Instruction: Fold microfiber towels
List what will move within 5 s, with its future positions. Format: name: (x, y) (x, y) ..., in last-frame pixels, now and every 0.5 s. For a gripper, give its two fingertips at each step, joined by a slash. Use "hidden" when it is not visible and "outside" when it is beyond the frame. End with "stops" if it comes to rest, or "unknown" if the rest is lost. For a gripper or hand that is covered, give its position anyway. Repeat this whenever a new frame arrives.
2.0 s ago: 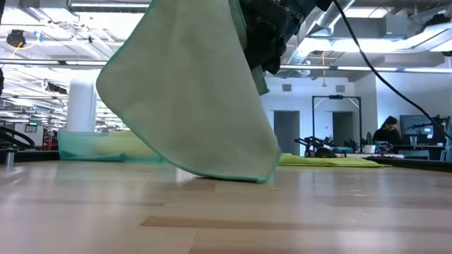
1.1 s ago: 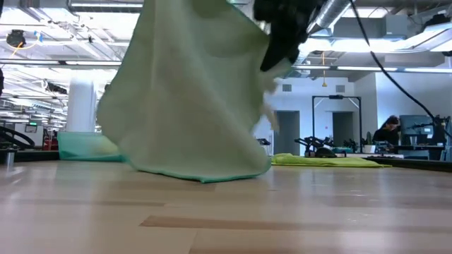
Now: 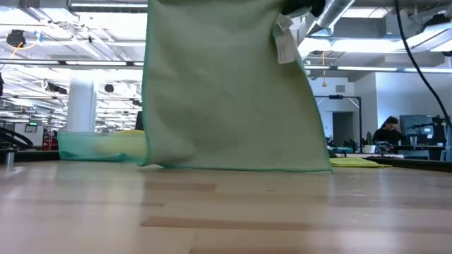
pale green microfiber towel: (230, 87) (242, 79) (230, 85) (222, 87) (227, 87) (220, 92) (218, 106) (212, 128) (206, 150) (208, 159) (210, 169)
robot's left gripper: outside outside outside outside outside (67, 12)/(67, 12) (49, 17)/(49, 17) (72, 93)/(72, 93) (92, 114)/(92, 114) (94, 116)/(95, 116) (99, 116)/(108, 117)
robot's right gripper: (283, 14)/(283, 14) (278, 5)/(278, 5) (309, 31)/(309, 31) (344, 31)/(344, 32) (381, 35)/(380, 36) (386, 32)/(385, 33) (384, 70)/(384, 70) (327, 96)/(327, 97) (306, 134)/(305, 134) (297, 134)/(295, 135) (284, 133)/(281, 133)

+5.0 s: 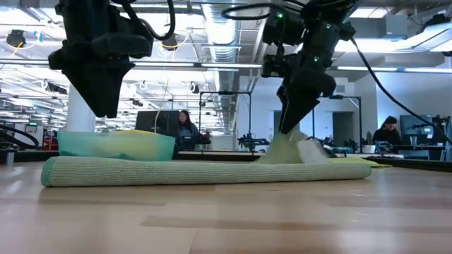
pale green microfiber towel: (210, 169) (209, 170) (207, 172) (206, 173) (203, 172) (221, 168) (252, 162) (278, 158) (282, 164) (285, 167) (285, 167)
robot's left gripper: (99, 116)/(108, 117) (101, 113)/(103, 111) (71, 143)/(49, 146) (76, 168)/(59, 178) (53, 184)/(40, 191) (105, 120)/(104, 120) (237, 101)/(237, 101) (304, 113)/(304, 113) (308, 116)/(309, 116) (303, 117)/(308, 116) (219, 110)/(216, 108)
robot's right gripper: (284, 133)/(281, 133) (287, 110)/(285, 112) (297, 66)/(291, 77) (301, 63)/(295, 75) (301, 63)/(295, 75) (311, 54)/(304, 67) (316, 31)/(309, 47) (319, 33)/(312, 48) (328, 33)/(320, 48) (335, 31)/(326, 47) (332, 54)/(326, 66)

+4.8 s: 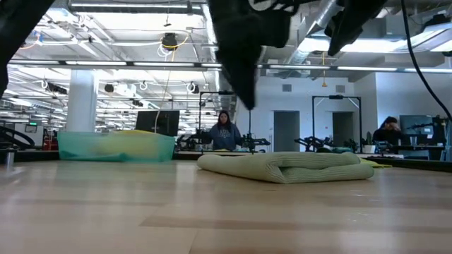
pale green microfiber towel: (285, 167) (285, 167) (285, 167) (282, 165) (275, 162) (255, 158) (250, 166) (250, 166) (250, 166) (250, 165) (229, 162)
robot's left gripper: (253, 107)/(253, 105) (238, 113)/(237, 112) (249, 148)/(248, 148) (223, 170)/(221, 173) (209, 169)/(205, 172) (209, 166)/(206, 168) (209, 119)/(208, 114) (214, 149)/(224, 142) (216, 163)/(225, 158) (216, 166)/(223, 162) (201, 163)/(201, 163)
robot's right gripper: (340, 44)/(331, 56) (304, 82)/(299, 90) (271, 134)/(269, 138) (273, 155)/(272, 157) (286, 165)/(285, 168) (298, 165)/(299, 172) (293, 121)/(292, 131) (300, 76)/(298, 90) (307, 48)/(302, 65) (308, 51)/(304, 68) (310, 53)/(306, 70)

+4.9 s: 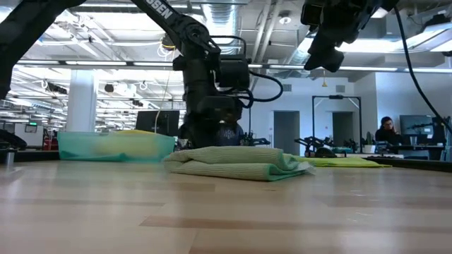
pale green microfiber towel: (237, 163) (177, 153) (143, 143) (121, 133) (124, 128) (124, 131) (123, 136) (119, 139) (117, 141) stops
robot's left gripper: (208, 164)/(208, 164) (162, 143)/(162, 143) (132, 115)/(132, 115) (130, 113)/(130, 113) (143, 119)/(143, 119) (136, 121)/(136, 121) (143, 125)/(143, 125) (149, 126)/(145, 127) (131, 119)/(127, 119) (107, 134)/(103, 134) (114, 130)/(112, 132)
robot's right gripper: (310, 53)/(306, 69) (311, 53)/(306, 70) (303, 50)/(300, 67) (300, 51)/(298, 67) (299, 50)/(298, 66) (299, 50)/(298, 67) (299, 50)/(298, 67) (299, 50)/(298, 67) (299, 50)/(298, 67) (300, 50)/(298, 66) (296, 57)/(296, 70)

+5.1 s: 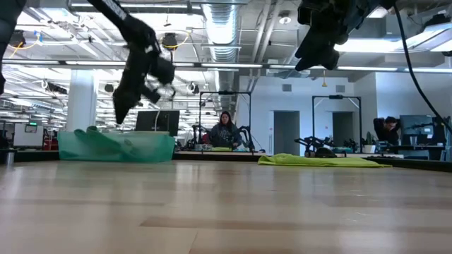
lime green microfiber towel: (319, 161) (319, 161) (319, 161) (316, 161) (302, 163) (287, 166) (281, 167) stops
robot's left gripper: (118, 124)/(116, 126) (183, 93)/(183, 91) (202, 70)/(204, 67) (201, 60)/(203, 57) (196, 63)/(198, 60) (172, 69)/(173, 65) (164, 57)/(166, 51) (205, 75)/(211, 65) (228, 148)/(237, 143) (231, 157)/(241, 152) (232, 157)/(241, 152)
robot's right gripper: (296, 57)/(296, 70) (305, 67)/(309, 77) (293, 131)/(304, 134) (288, 157)/(300, 159) (284, 166)/(295, 169) (268, 162)/(282, 172) (256, 139)/(270, 155) (300, 55)/(309, 72) (313, 37)/(316, 56) (315, 42)/(318, 59) (316, 42)/(318, 59)

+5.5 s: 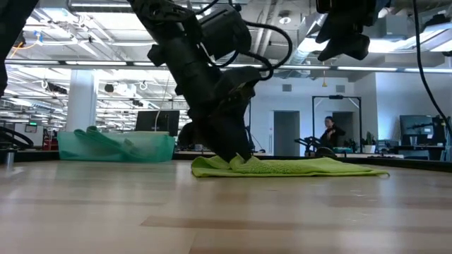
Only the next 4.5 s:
lime green microfiber towel: (280, 167) (280, 167) (251, 156) (235, 158) (224, 163) (215, 167) stops
robot's left gripper: (238, 165)/(247, 159) (239, 163)/(239, 163) (215, 123)/(215, 123) (161, 116)/(161, 116) (138, 138)/(139, 137) (130, 141)/(138, 133) (157, 102)/(164, 91) (163, 59)/(172, 46) stops
robot's right gripper: (318, 43)/(320, 61) (318, 44)/(320, 61) (325, 49)/(327, 66) (328, 52)/(330, 68) (330, 54)/(332, 69) (331, 54)/(332, 70) (320, 76)/(321, 88) (282, 134)/(286, 141) (287, 163)/(289, 166) (284, 155)/(284, 163)

